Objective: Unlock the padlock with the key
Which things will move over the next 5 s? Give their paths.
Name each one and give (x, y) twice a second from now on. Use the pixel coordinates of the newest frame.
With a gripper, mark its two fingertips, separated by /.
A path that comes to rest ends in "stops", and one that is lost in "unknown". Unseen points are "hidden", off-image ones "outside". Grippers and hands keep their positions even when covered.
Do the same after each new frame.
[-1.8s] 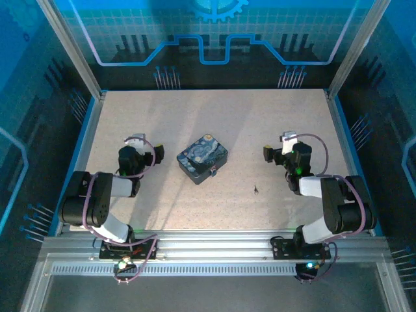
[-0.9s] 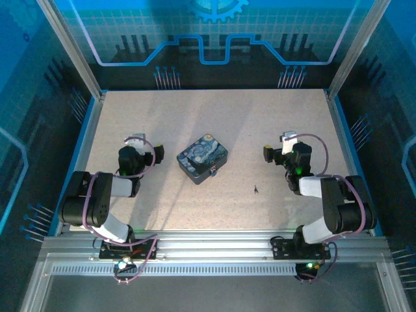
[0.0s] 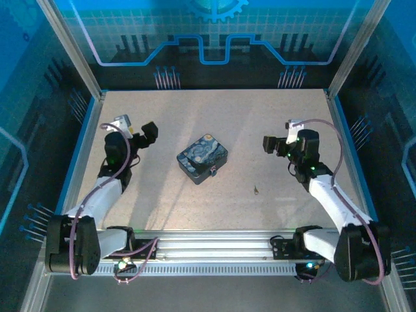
small metal key: (256, 190) (256, 190) hidden hidden hidden (254, 190) (250, 187) (245, 176) (234, 161) (216, 149) (212, 150)
robot's left gripper: (132, 129)/(151, 123) (172, 148)/(188, 142) (186, 158)/(201, 153) (187, 158)/(202, 153) (187, 158)/(202, 153) (186, 159)/(202, 154) (186, 159)/(202, 155) (193, 158)/(205, 148) (202, 157)/(207, 140) (215, 156)/(216, 137) (217, 151)/(215, 134)
robot's right gripper: (268, 137)/(290, 136) (254, 162)/(274, 165) (255, 187)/(268, 190) (254, 191)/(262, 193) (254, 192)/(260, 193) (256, 192)/(260, 193) (254, 190)/(255, 190) (246, 177)/(246, 177) (234, 159)/(234, 159) (216, 149)/(216, 149) (212, 150)/(213, 150)

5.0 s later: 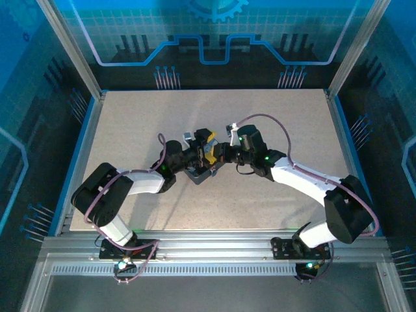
small metal key: (212, 150) (212, 150) (213, 150) (213, 150) (211, 148) (213, 138) (215, 134) (216, 138) (214, 140) (213, 144) (223, 153)
robot's left gripper: (217, 151)/(215, 134) (216, 150)/(214, 136) (214, 150)/(213, 142) (213, 147)/(213, 145) (213, 147)/(213, 146) (211, 131)/(211, 131) (216, 134)/(216, 134) (217, 135)/(218, 135) (217, 134)/(217, 134) (205, 132)/(213, 132) (170, 157)/(182, 149)
robot's right gripper: (212, 150)/(213, 150) (214, 151)/(214, 151) (215, 152)/(216, 152) (215, 152)/(216, 152) (216, 152)/(217, 152) (227, 150)/(232, 151) (221, 145)/(224, 141) (213, 145)/(215, 142) (212, 144)/(212, 144) (216, 147)/(216, 146) (226, 156)/(226, 156)

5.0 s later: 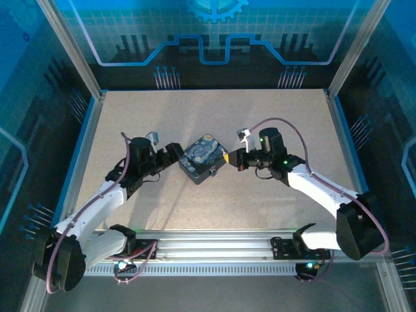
small metal key: (224, 153) (226, 155) (228, 157) (231, 156) (231, 152) (231, 149) (230, 148) (226, 153) (223, 151) stops
blue Starry Night tin box: (202, 159) (203, 158) (213, 154) stops
robot's left gripper: (169, 158)/(182, 149) (177, 166)/(189, 156) (188, 150)/(199, 140) (198, 136)/(209, 127) (196, 128)/(209, 122) (190, 153)/(205, 151) (196, 167)/(211, 163) (193, 158)/(207, 153) (188, 151)/(203, 148) (181, 160)/(196, 158) (189, 167)/(203, 168)
robot's right gripper: (226, 156)/(226, 156) (229, 159)/(229, 159) (230, 161)/(230, 161) (234, 160)/(234, 160) (235, 158)/(235, 158) (231, 150)/(232, 150) (232, 152)/(232, 152) (226, 158)/(226, 158) (224, 159)/(225, 159) (224, 149)/(224, 149) (223, 153)/(223, 153)

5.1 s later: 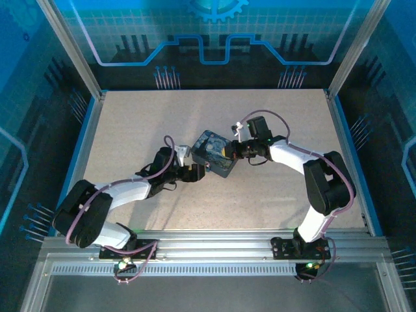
small metal key: (222, 150) (222, 151) (222, 151) (222, 151) (222, 151) (222, 151) (223, 150) (226, 152) (226, 166) (224, 177) (223, 178)
small blue padlock: (207, 168) (207, 168) hidden hidden hidden hidden hidden hidden hidden (218, 168) (218, 168)
robot's left gripper: (190, 168)/(204, 169) (196, 169)/(208, 172) (200, 169)/(210, 172) (202, 167)/(212, 170) (206, 168)/(214, 171) (208, 169)/(214, 172) (210, 169)/(214, 171) (212, 171)/(215, 171) (215, 169)/(219, 169) stops
robot's right gripper: (224, 153)/(224, 153) (224, 155)/(225, 155) (224, 155)/(225, 155) (224, 155)/(225, 155) (225, 155)/(225, 155) (225, 155)/(225, 155) (225, 155)/(225, 155) (230, 150)/(230, 150) (230, 173)/(230, 173) (228, 181)/(228, 181) (227, 182)/(227, 181)

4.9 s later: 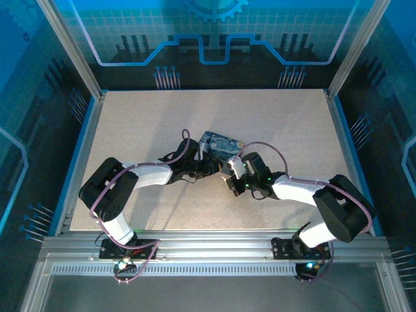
small metal key: (224, 179) (223, 176) (222, 174) (221, 171) (221, 169) (220, 168) (221, 168) (221, 167) (220, 164) stops
robot's right gripper: (227, 182)/(227, 182) (226, 179)/(226, 178) (225, 178)/(226, 178) (225, 176)/(225, 176) (225, 175)/(225, 175) (226, 175)/(226, 174) (225, 174)/(225, 174) (224, 173)/(225, 173) (223, 168)/(223, 168) (223, 167)/(223, 167) (226, 171)/(226, 170)

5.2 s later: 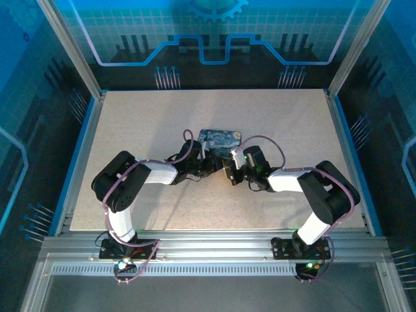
small metal key: (224, 165) (222, 167) (220, 167) (217, 167) (215, 168) (214, 167) (214, 167) (214, 168) (214, 170) (213, 172) hidden
robot's left gripper: (220, 168)/(224, 166) (214, 173)/(222, 168) (202, 176)/(209, 170) (204, 172)/(209, 165) (205, 171)/(209, 164) (208, 168)/(211, 163) (210, 165)/(210, 164) (210, 166)/(211, 165) (209, 166)/(210, 165) (207, 167)/(207, 167) (207, 164)/(207, 163)
robot's right gripper: (226, 170)/(226, 170) (225, 171)/(225, 171) (219, 167)/(219, 167) (217, 170)/(217, 170) (216, 170)/(216, 170) (214, 171)/(215, 171) (214, 170)/(215, 170) (214, 167)/(220, 168) (220, 162)/(237, 156) (217, 180)/(226, 157) (213, 183)/(217, 161)

